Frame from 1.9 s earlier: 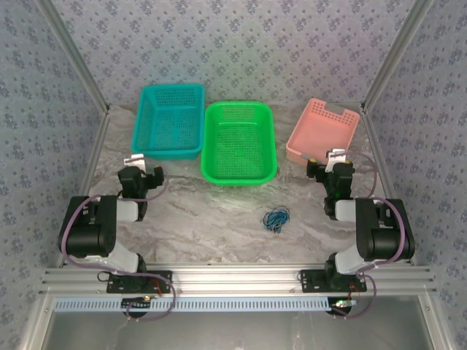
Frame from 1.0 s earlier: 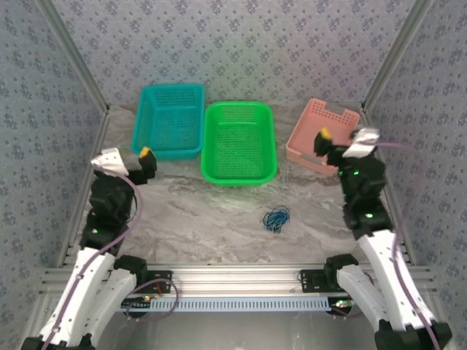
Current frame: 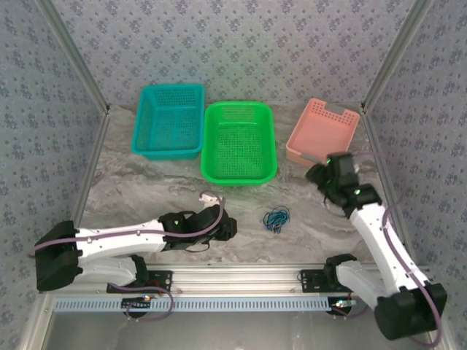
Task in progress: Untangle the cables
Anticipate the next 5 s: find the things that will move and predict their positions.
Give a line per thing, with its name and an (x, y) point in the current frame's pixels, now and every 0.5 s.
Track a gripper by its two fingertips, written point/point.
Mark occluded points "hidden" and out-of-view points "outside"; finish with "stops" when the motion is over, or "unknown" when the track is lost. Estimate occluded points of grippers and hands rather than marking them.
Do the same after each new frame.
pink basket: (323, 136) (323, 136) (316, 139) (312, 144) (310, 147) stops
tangled cable bundle: (276, 219) (276, 219) (276, 219) (276, 219) (276, 219) (276, 219) (274, 219) (264, 219) (260, 218) (257, 216) (255, 214)
blue cable: (276, 219) (276, 219) (276, 219) (276, 219) (276, 219) (276, 219) (274, 220) (264, 220) (261, 218) (258, 217) (257, 215)
black cable: (277, 218) (277, 218) (277, 218) (277, 218) (277, 218) (277, 218) (275, 218) (266, 217) (262, 215) (258, 214) (257, 212)
robot's left gripper: (222, 225)/(233, 225) (213, 212)/(224, 211) (203, 213)/(214, 213) (200, 216)/(211, 214) (202, 219)/(214, 218) (219, 223)/(231, 223) (246, 216)/(254, 215) (240, 186)/(248, 184) (241, 192)/(255, 191) (232, 219)/(244, 220) (241, 212)/(244, 212)
robot's right gripper: (312, 175)/(326, 188) (338, 151)/(351, 163) (336, 161)/(337, 161) (337, 168)/(338, 169) (328, 169)/(338, 171) (296, 186)/(310, 190) (279, 212)/(286, 215) (274, 213)/(275, 213) (271, 211)/(271, 211) (261, 207)/(261, 208) (260, 207)/(261, 207)

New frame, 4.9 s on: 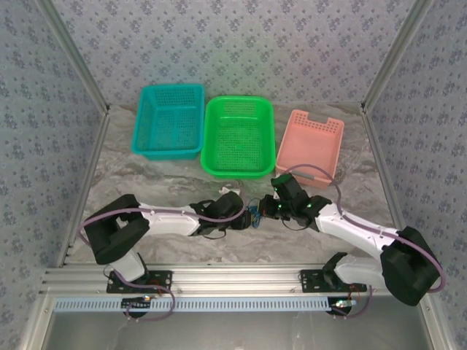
tangled cable bundle: (254, 214) (260, 214) (266, 213) (267, 214) (267, 214) (215, 207) (194, 209) (197, 210) stops
blue cable: (255, 215) (261, 214) (267, 214) (269, 214) (269, 215) (235, 210) (228, 205) (216, 210) stops
black cable: (255, 212) (261, 212) (267, 212) (269, 213) (269, 214) (233, 208) (223, 208) (212, 214) stops
robot's left gripper: (237, 217)/(248, 218) (222, 200)/(222, 200) (238, 206)/(246, 204) (256, 206)/(265, 205) (261, 207)/(261, 207) (195, 199)/(195, 199) (161, 204)/(161, 204) (169, 202)/(169, 202) (177, 194)/(177, 194) (178, 195)/(178, 195) (180, 196)/(180, 196)
robot's right gripper: (260, 208)/(260, 208) (268, 199)/(268, 199) (278, 208)/(278, 208) (279, 213)/(279, 214) (279, 213)/(279, 213) (272, 206)/(273, 206) (283, 200)/(283, 200) (298, 201)/(304, 206) (262, 208)/(271, 210) (221, 217)/(232, 215) (212, 207)/(221, 206)

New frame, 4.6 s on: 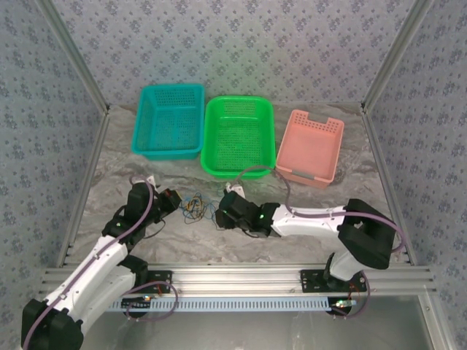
tangled cable bundle: (200, 209) (200, 211) (201, 211) (201, 213) (201, 212) (201, 211) (200, 212) (226, 216) (245, 209) (250, 210) (227, 207)
blue cable: (218, 211) (218, 213) (220, 216) (218, 218) (217, 217) (217, 217) (219, 214) (245, 212) (260, 205) (264, 204) (294, 170)
black cable: (212, 214) (212, 216) (212, 218) (212, 219) (212, 219) (212, 219) (212, 219) (232, 223) (252, 215) (255, 217) (236, 211)
robot's left gripper: (178, 195)/(178, 195) (181, 197)/(181, 197) (182, 197)/(182, 197) (182, 198)/(182, 198) (182, 197)/(182, 197) (182, 196)/(182, 196) (179, 200)/(179, 200) (179, 197)/(179, 197) (199, 209)/(212, 206) (238, 207)/(255, 208) (229, 207)/(229, 207)
robot's right gripper: (220, 214)/(230, 213) (209, 205)/(219, 203) (210, 201)/(215, 200) (211, 206)/(219, 205) (210, 217)/(220, 214) (211, 226)/(217, 224) (228, 210)/(228, 210) (269, 174)/(269, 174) (266, 166)/(267, 166) (269, 165)/(270, 165) (290, 141)/(291, 141)

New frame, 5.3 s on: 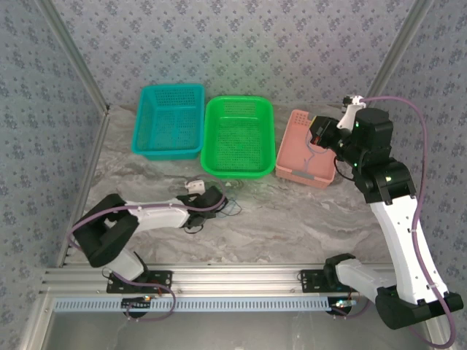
tangled cable bundle: (214, 206) (199, 204) stops
blue cable: (312, 149) (289, 168) (266, 189) (261, 203) (266, 222) (267, 222) (269, 220) (271, 217) (254, 190) (255, 177) (269, 162)
black cable: (224, 207) (209, 205) (207, 204) stops
robot's left gripper: (201, 206)/(201, 206) (177, 197)/(196, 191) (202, 191)/(217, 181) (224, 208)/(237, 196) (230, 209)/(245, 202) (235, 207)/(249, 206) (237, 208)/(247, 207) (230, 187)/(230, 187) (203, 118)/(203, 118) (211, 85)/(211, 85) (269, 89)/(269, 89)
robot's right gripper: (314, 121)/(314, 121) (301, 124)/(302, 124) (273, 157)/(273, 157) (271, 180)/(272, 180) (279, 202)/(279, 202) (282, 201)/(282, 201) (283, 201)/(283, 201) (284, 201)/(284, 201) (270, 209)/(270, 209) (261, 207)/(261, 207) (292, 148)/(292, 148)

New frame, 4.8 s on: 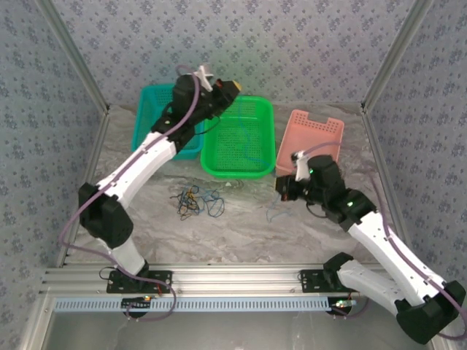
blue cable: (260, 165) (281, 159) (302, 153) (308, 155) stops
black cable: (206, 203) (206, 203) (206, 203) (206, 203) (206, 203) (206, 203) (206, 203) (206, 206) (232, 185) (264, 158) (297, 131)
robot's left gripper: (238, 87)/(238, 87) (290, 72)/(290, 72) (302, 113)/(305, 111) (289, 124)/(308, 118) (246, 105)/(270, 100) (165, 184)/(182, 173) (171, 209)/(184, 198) (176, 208)/(186, 200) (180, 201)/(180, 201) (178, 201)/(178, 201) (172, 204)/(179, 199)
robot's right gripper: (275, 182)/(275, 182) (309, 127)/(309, 128) (315, 142)/(315, 142) (315, 151)/(315, 151) (301, 140)/(312, 144) (230, 205)/(241, 202) (205, 206)/(216, 208) (204, 202)/(205, 202) (214, 162)/(215, 162) (267, 109)/(268, 110) (309, 108)/(310, 108)

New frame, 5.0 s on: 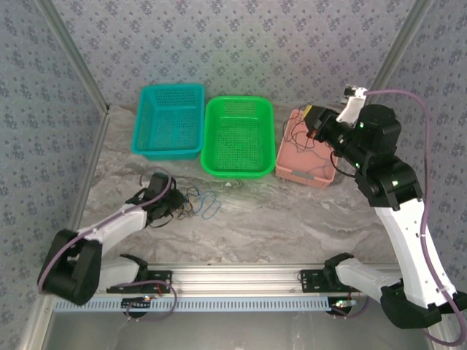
black cable: (297, 131) (258, 160) (232, 183) (257, 212) (258, 212) (258, 213) (259, 214) (258, 216) (252, 215) stops
robot's left gripper: (172, 203)/(179, 198) (189, 184)/(193, 176) (211, 203)/(213, 200) (213, 220)/(215, 218) (230, 220)/(236, 217) (238, 215)/(245, 214) (242, 213)/(242, 213) (223, 211)/(223, 211) (219, 216)/(219, 216) stops
robot's right gripper: (308, 109)/(308, 109) (267, 144)/(268, 144) (244, 165)/(244, 165) (267, 201)/(267, 201) (272, 200)/(272, 200) (273, 201)/(273, 201) (273, 201)/(273, 201) (266, 209)/(275, 211) (274, 211)/(285, 217) (270, 203)/(277, 212) (270, 205)/(275, 211)

